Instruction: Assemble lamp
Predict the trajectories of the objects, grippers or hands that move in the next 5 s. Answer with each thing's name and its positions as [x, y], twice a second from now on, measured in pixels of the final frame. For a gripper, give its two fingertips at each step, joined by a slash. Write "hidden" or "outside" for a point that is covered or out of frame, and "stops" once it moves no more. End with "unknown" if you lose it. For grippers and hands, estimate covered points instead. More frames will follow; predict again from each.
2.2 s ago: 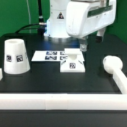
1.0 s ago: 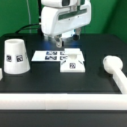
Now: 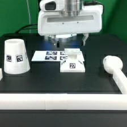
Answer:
white lamp base: [72, 62] [72, 62] [72, 62] [73, 62] [76, 64] [81, 68] [92, 76] [103, 83] [108, 86] stops
gripper: [59, 47]/[80, 46] [61, 49]/[81, 48] [62, 54]/[83, 53] [65, 54]/[81, 53] [65, 54]/[81, 53] [71, 58]/[88, 58] [87, 70]/[106, 69] [99, 79]/[120, 77] [99, 79]/[121, 77] [96, 79]/[124, 77] [98, 60]/[123, 59]

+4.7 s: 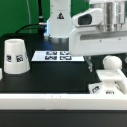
white light bulb: [112, 64] [114, 64] [114, 64] [113, 64] [114, 64] [114, 64] [114, 64] [113, 63] [113, 60] [112, 46] [113, 46]
gripper: [96, 69]/[122, 68] [100, 59]/[124, 58] [101, 58]/[124, 57] [101, 57]/[124, 58] [101, 60]/[123, 60] [104, 64]/[126, 64] [103, 66]/[124, 66] [104, 67]/[121, 67] [103, 65]/[120, 64] [102, 51]/[120, 48] [104, 55]/[123, 51]

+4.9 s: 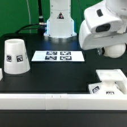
white light bulb: [114, 48] [109, 40] [107, 42] [112, 37] [115, 36] [115, 41] [115, 47] [114, 53] [113, 55] stops
gripper: [104, 54]/[123, 51] [100, 45]/[120, 41] [97, 45]/[119, 42] [101, 38]/[123, 36] [105, 36]/outside [103, 44]/[126, 42] [104, 50]/outside [105, 54]/outside [103, 56]/[126, 54] [101, 56]/outside [99, 44]/outside

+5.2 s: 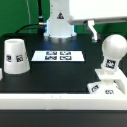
gripper: [100, 43]/outside [102, 48]/outside [102, 51]/outside [103, 52]/outside [104, 52]/[124, 48] [102, 51]/[125, 48] [100, 51]/[126, 51] [103, 50]/[126, 52] [107, 49]/[124, 54] [104, 49]/[126, 54] [101, 50]/outside

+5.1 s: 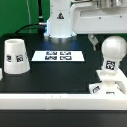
gripper: [101, 51]/outside [101, 51]/outside [106, 53]/outside [108, 54]/[124, 48] [114, 56]/[118, 48] [120, 57]/[111, 49] [118, 57]/[107, 50] [117, 57]/[107, 50] [108, 56]/[111, 49] [106, 56]/[116, 51] [102, 55]/[120, 52]

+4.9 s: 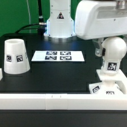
gripper: [104, 55]/[119, 52] [100, 54]/[123, 53] [100, 53]/[124, 54] [102, 52]/[124, 56] [105, 51]/[123, 57] [108, 51]/[124, 57] [103, 51]/outside [101, 53]/outside [99, 55]/[126, 52] [100, 56]/[120, 50] [102, 58]/[116, 50]

